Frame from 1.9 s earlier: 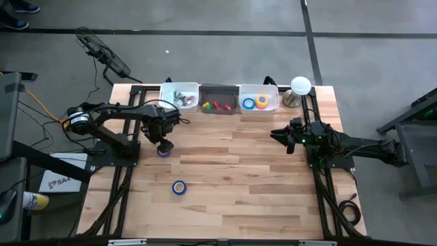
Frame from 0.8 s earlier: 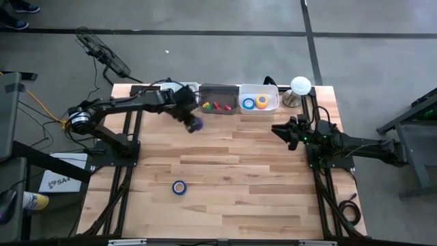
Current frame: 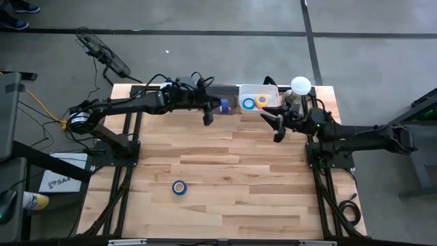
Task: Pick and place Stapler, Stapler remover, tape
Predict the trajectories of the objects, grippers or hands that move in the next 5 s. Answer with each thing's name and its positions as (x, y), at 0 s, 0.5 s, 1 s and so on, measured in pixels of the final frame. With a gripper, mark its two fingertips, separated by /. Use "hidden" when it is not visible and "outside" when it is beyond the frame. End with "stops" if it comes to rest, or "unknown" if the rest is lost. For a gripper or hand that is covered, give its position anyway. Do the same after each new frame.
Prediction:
robot's left gripper: (224, 100)/(224, 102) (228, 104)/(228, 105) (229, 102)/(229, 104) (229, 102)/(229, 104) (229, 101)/(229, 105) (228, 98)/(229, 109) (209, 84)/(214, 95) (205, 85)/(211, 96) (203, 88)/(209, 99) stops
robot's right gripper: (261, 115)/(262, 110) (235, 116)/(236, 109) (226, 122)/(226, 112) (225, 119)/(225, 114) (225, 117)/(225, 115) (226, 115)/(226, 114) (240, 101)/(240, 100) (248, 93)/(249, 92) (245, 97)/(245, 96) (248, 102)/(248, 102) (248, 105)/(248, 104)

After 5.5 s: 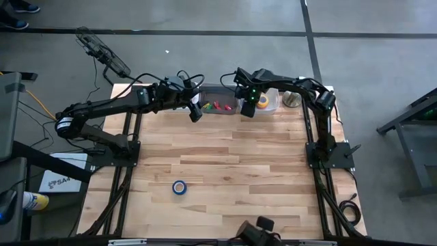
blue tape roll: (179, 187) (179, 187) (179, 187) (179, 187) (179, 187) (179, 187) (179, 187) hidden hidden hidden (223, 94)
robot's left gripper: (202, 90)/(207, 101) (201, 91)/(207, 102) (196, 93)/(202, 103) (179, 113)/(185, 121) (167, 139)/(173, 146) (166, 159)/(173, 166) (169, 175)/(175, 183) (170, 180)/(177, 187) (177, 180)/(177, 181) (198, 148)/(199, 149) (217, 99)/(218, 100)
robot's right gripper: (248, 108)/(249, 104) (249, 106)/(252, 100) (249, 100)/(253, 94) (247, 96)/(251, 90) (251, 88)/(255, 82) (254, 86)/(258, 79) (254, 87)/(257, 79) (254, 87)/(257, 79) (254, 87)/(257, 79) (251, 93)/(252, 85) (246, 100)/(245, 92)

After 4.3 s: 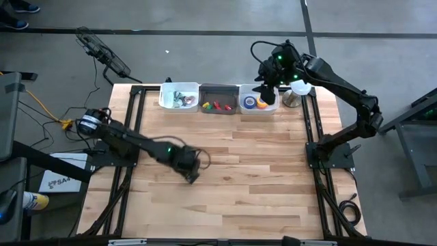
blue tape roll: hidden hidden (224, 93) (229, 87) (231, 88) (234, 88) (243, 85) (252, 81) (255, 82) hidden hidden
robot's left gripper: (186, 169)/(187, 170) (209, 119)/(210, 121) (221, 84)/(222, 85) (225, 79)/(226, 81) (229, 79)/(230, 80) (230, 80)/(231, 82) (227, 78)/(232, 85) (220, 78)/(226, 87) stops
robot's right gripper: (253, 89)/(255, 81) (248, 97)/(247, 89) (243, 102)/(241, 93) (235, 97)/(233, 87) (232, 102)/(229, 92) (231, 99)/(230, 96) (231, 95)/(230, 94) (246, 86)/(246, 84) (250, 91)/(251, 90) (256, 102)/(256, 101) (254, 100)/(254, 99)

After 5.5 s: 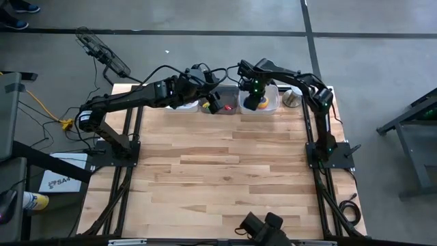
robot's left gripper: (217, 78)/(223, 88) (216, 79)/(222, 88) (217, 79)/(222, 88) (214, 80)/(220, 90) (207, 77)/(212, 87) (204, 82)/(207, 93) (189, 84)/(193, 95) (172, 95)/(175, 105) (164, 112)/(165, 121) (165, 116)/(167, 124) (174, 120)/(175, 128)
robot's right gripper: (256, 103)/(256, 102) (257, 103)/(258, 102) (257, 104)/(257, 103) (256, 104)/(258, 100) (253, 108)/(256, 101) (257, 102)/(263, 95) (261, 92)/(269, 85) (247, 112)/(254, 103) (246, 133)/(250, 126) (268, 129)/(269, 122) (270, 133)/(270, 126)

